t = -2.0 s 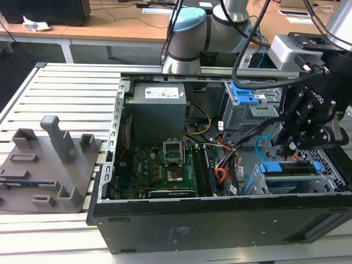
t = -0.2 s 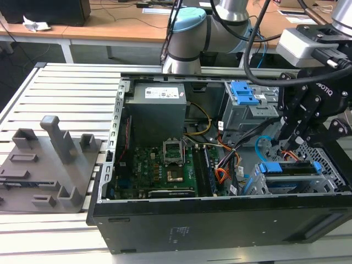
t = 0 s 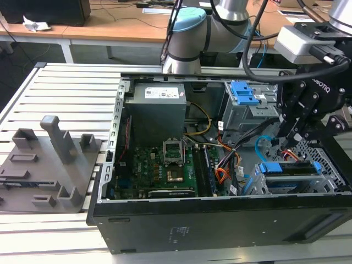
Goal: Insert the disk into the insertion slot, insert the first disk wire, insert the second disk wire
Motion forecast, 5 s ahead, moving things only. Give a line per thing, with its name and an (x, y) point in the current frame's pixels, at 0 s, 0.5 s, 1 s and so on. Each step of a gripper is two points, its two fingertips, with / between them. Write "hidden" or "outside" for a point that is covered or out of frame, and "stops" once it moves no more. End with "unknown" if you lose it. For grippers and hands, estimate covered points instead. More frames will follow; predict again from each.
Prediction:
gripper: (280, 134)/(287, 143) (276, 126)/(282, 134) (273, 129)/(281, 137) (270, 134)/(278, 142) (269, 137)/(276, 145) (271, 140)/(274, 142) (272, 141)/(274, 143) (276, 150)/(278, 153) (276, 156)/(278, 158) stops

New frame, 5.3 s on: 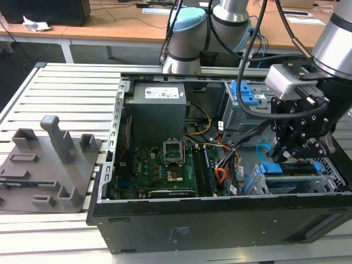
blue SATA cable: (263, 151) (264, 151) (265, 150) (266, 150) (269, 150) (273, 150) (275, 150) (276, 150) stops
gripper: (276, 155)/(277, 158) (275, 155)/(277, 158) (275, 155)/(277, 158) (276, 155)/(278, 158) (284, 155)/(286, 158) (287, 156)/(289, 159) (290, 157)/(292, 159) (291, 158)/(293, 161) (291, 159)/(293, 162) (291, 160)/(292, 163) (290, 159)/(293, 166)

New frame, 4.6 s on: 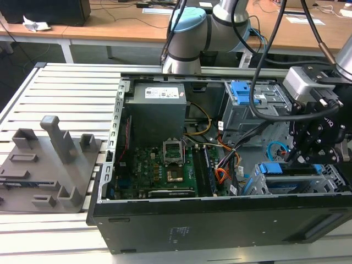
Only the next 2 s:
gripper: (291, 161)/(292, 164) (290, 159)/(293, 165) (300, 147)/(301, 150) (293, 148)/(294, 148) (293, 148)/(294, 148)

